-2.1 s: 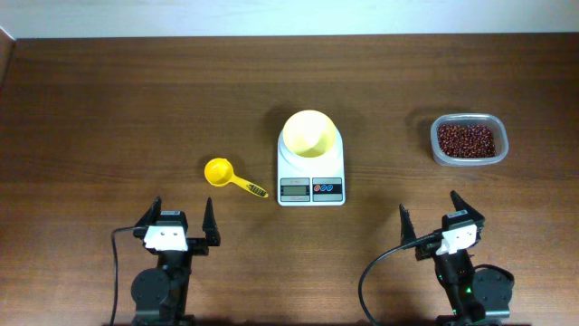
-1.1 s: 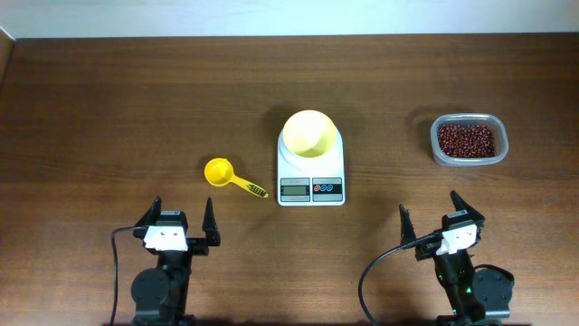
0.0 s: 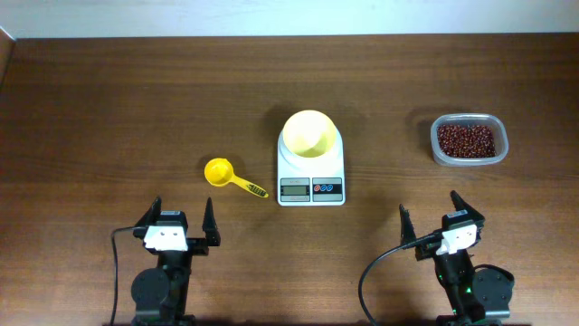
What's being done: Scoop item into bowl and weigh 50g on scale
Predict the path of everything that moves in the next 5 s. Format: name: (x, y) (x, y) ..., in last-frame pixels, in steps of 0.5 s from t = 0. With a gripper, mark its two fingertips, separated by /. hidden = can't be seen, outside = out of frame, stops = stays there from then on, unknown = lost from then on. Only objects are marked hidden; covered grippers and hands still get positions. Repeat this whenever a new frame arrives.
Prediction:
robot's left gripper: (160, 199)/(209, 199) (160, 199)/(209, 199) (153, 198)/(203, 196) (138, 194)/(190, 189) (118, 176)/(175, 167) (138, 130)/(190, 129) (153, 111)/(204, 115) (179, 116)/(225, 126) (177, 104)/(225, 112) (173, 84)/(222, 89) (174, 102)/(217, 96)

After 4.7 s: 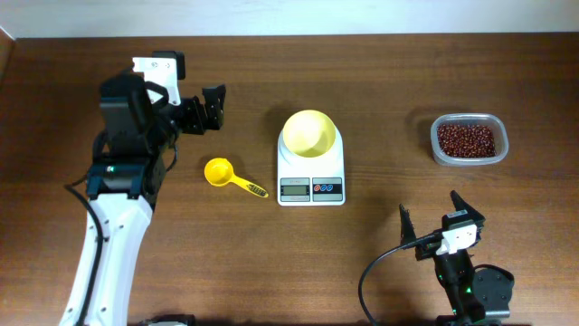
robot's left gripper: (177, 86)/(223, 88) (174, 106)/(217, 99) (167, 141)/(205, 119) (179, 172)/(211, 142) (188, 164)/(216, 133) (197, 159)/(219, 133) (205, 161)/(228, 137) (187, 187)/(219, 157) (195, 198)/(217, 166) (200, 194)/(217, 169) (209, 192)/(223, 173)

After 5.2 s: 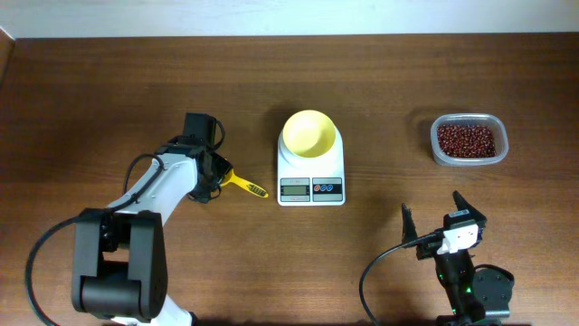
yellow measuring scoop: (233, 177) (232, 178) (230, 168) (226, 142) (209, 129) (203, 122) (205, 120) (205, 119) (205, 119) (206, 122) (213, 135)
robot's left gripper: (207, 191)/(221, 173) (212, 189)/(217, 182) (213, 181)/(214, 181) (204, 145)/(205, 145) (178, 131)/(179, 131) (180, 125)/(180, 125) (183, 124)/(183, 124) (184, 124)/(184, 124) (184, 125)/(184, 125) (184, 126)/(184, 126) (189, 145)/(189, 145)
robot's right gripper: (404, 205)/(452, 193) (404, 205)/(452, 193) (404, 205)/(452, 193) (404, 205)/(452, 193) (404, 205)/(452, 193) (404, 205)/(452, 193) (389, 214)/(433, 192) (371, 234)/(409, 197) (382, 221)/(420, 193) (380, 188)/(414, 164) (360, 199)/(380, 166)

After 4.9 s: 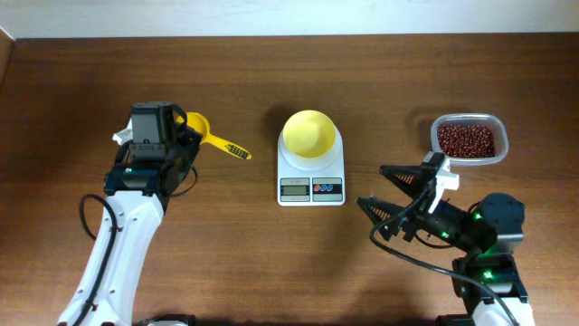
yellow measuring scoop: (209, 134) (228, 138) (260, 141) (282, 144) (291, 150) (298, 155) (297, 157) (297, 158) (297, 158) (300, 152) (308, 138)
robot's left gripper: (188, 140)/(188, 140) (199, 146)/(199, 146) (242, 145)/(242, 145) (267, 147)/(267, 147) (279, 152)/(279, 152) (281, 153)/(281, 153) (281, 156)/(281, 156) (281, 156)/(281, 156) (280, 156)/(281, 156) (268, 163)/(292, 133) (278, 137)/(309, 113)
robot's right gripper: (361, 200)/(381, 169) (354, 175)/(365, 155) (310, 175)/(319, 167) (307, 167)/(315, 164) (309, 166)/(314, 164) (308, 169)/(310, 168) (308, 169)/(309, 169) (306, 171)/(308, 170) (307, 170)/(308, 170) (307, 168)/(307, 168) (317, 155)/(317, 155)

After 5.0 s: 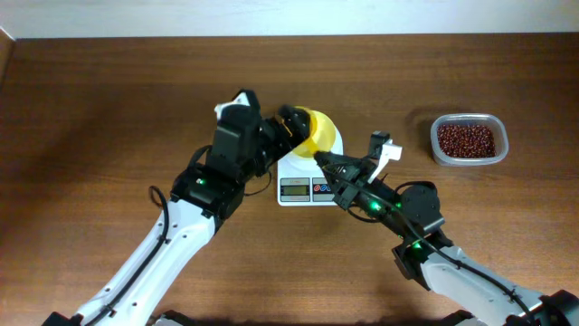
yellow measuring scoop: (308, 138) (320, 134) (332, 131) (348, 126) (355, 109) (379, 108) (385, 135) (430, 131) (437, 110) (438, 101) (438, 100)
robot's left gripper: (278, 137)/(309, 113) (273, 100)/(314, 97) (235, 98)/(280, 86) (228, 97)/(274, 84) (221, 114)/(267, 100) (220, 122)/(266, 108) (222, 119)/(268, 105) (240, 135)/(285, 130) (299, 173)/(299, 173) (313, 184)/(313, 184) (320, 191)/(320, 191)
robot's right gripper: (317, 155)/(317, 155) (326, 155)/(326, 155) (331, 148)/(331, 148) (358, 143)/(359, 143) (365, 131)/(365, 131) (384, 121)/(384, 121) (391, 147)/(391, 147) (430, 142)/(430, 142) (439, 119)/(439, 119) stops

